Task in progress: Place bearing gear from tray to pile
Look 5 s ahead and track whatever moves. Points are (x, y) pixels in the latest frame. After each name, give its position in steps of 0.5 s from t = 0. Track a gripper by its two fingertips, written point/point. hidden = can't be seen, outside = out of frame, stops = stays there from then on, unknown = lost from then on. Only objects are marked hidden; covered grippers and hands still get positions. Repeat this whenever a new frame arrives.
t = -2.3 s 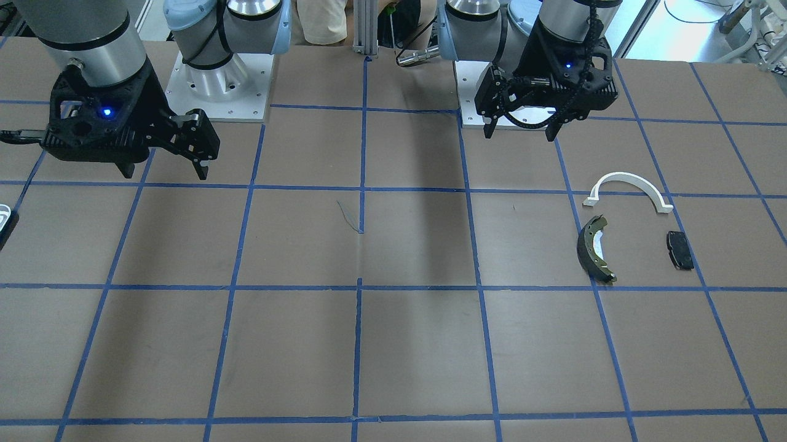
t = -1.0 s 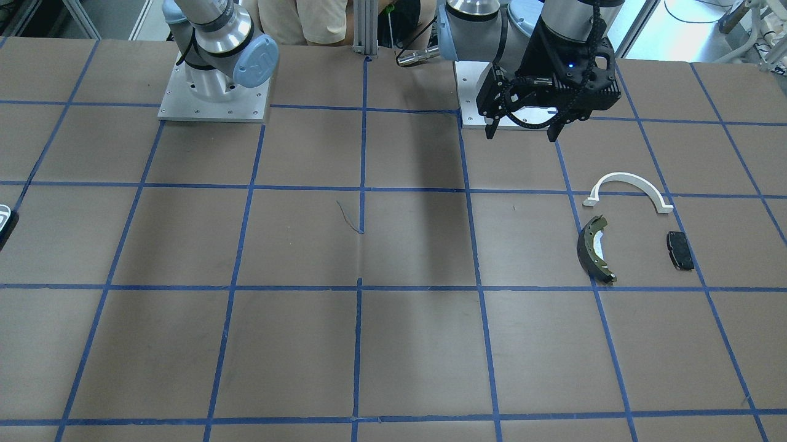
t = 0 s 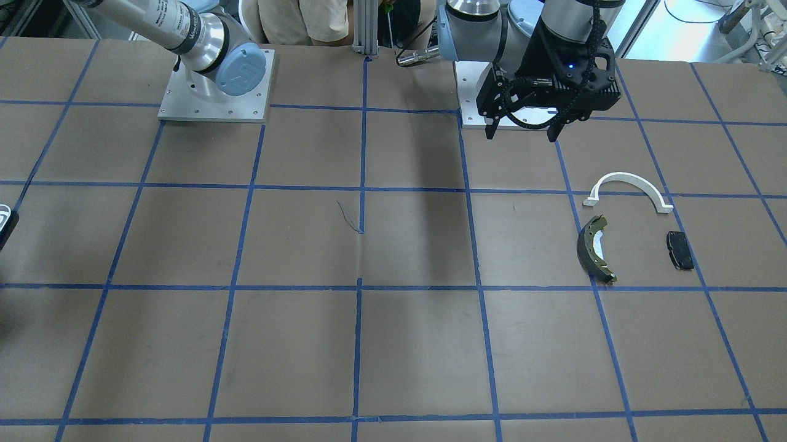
robot's left gripper: (546, 140)/(490, 137) (546, 140)/(490, 137) (546, 140)/(490, 137) (547, 140)/(490, 137) (547, 140)/(490, 137) (546, 140)/(490, 137) (546, 140)/(490, 137) (546, 140)/(490, 137) (539, 145)/(484, 142) (505, 176)/(456, 177) (440, 222)/(397, 223)
robot's right gripper: outside outside outside outside outside (77, 274)/(62, 281) (259, 260)/(246, 263) (362, 246)/(351, 247) (387, 252)/(368, 253) (291, 260)/(241, 269) (107, 256)/(49, 269)

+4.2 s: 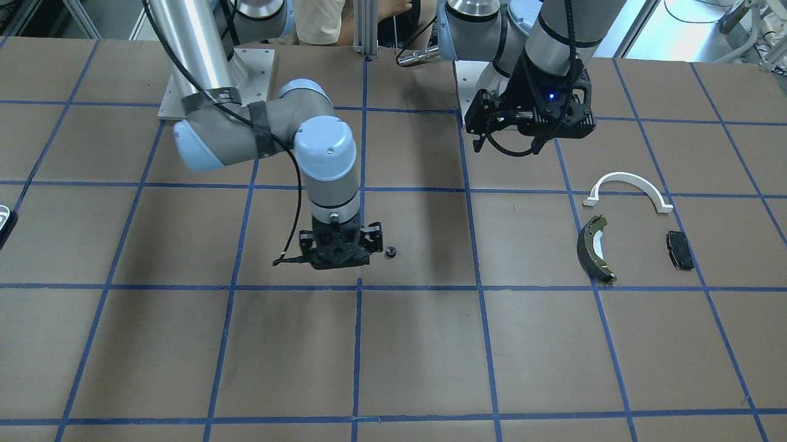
robot's left gripper: (530, 152)/(478, 150) (471, 199)/(425, 200) (423, 235)/(381, 237) (412, 243)/(374, 243) (407, 247)/(378, 247) (404, 249)/(386, 249) (401, 250)/(391, 250) (429, 244)/(418, 244) (564, 211)/(551, 210) (657, 211)/(645, 210) (638, 225)/(628, 224)
robot's right gripper: (364, 260)/(328, 264) (217, 259)/(163, 270) (44, 246)/outside outside outside outside outside outside outside outside (86, 250)/(72, 252)

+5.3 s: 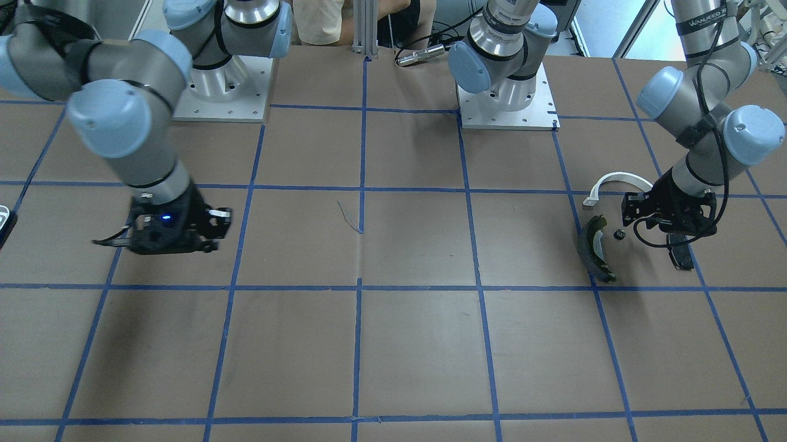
robot's left gripper: (643, 227)/(624, 224) (669, 225)/(627, 221) (640, 218)/(594, 220) (552, 213)/(506, 221) (452, 230)/(409, 238) (425, 233)/(385, 241) (420, 236)/(385, 243) (410, 240)/(396, 242) (409, 241)/(400, 243) (421, 242)/(411, 244) (527, 223)/(517, 223)
robot's right gripper: (208, 246)/(195, 246) (341, 236)/(330, 235) (394, 238)/(383, 238) (355, 253)/(311, 254) (240, 224)/(180, 226) (215, 159)/(150, 157) (233, 152)/(172, 152) (223, 147)/(161, 146) (219, 144)/(156, 142) (220, 142)/(158, 139) (215, 145)/(151, 141)

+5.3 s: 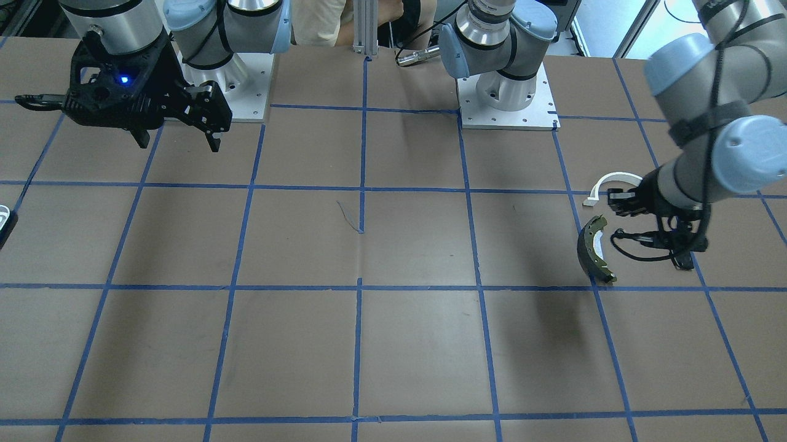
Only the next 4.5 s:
robot's left gripper: (622, 213)/(611, 212) (663, 216)/(653, 215) (646, 228)/(636, 227) (667, 230)/(633, 225) (685, 224)/(635, 216) (601, 175)/(540, 176) (552, 146)/(492, 146) (544, 149)/(486, 147) (545, 158)/(487, 157) (547, 166)/(489, 165)

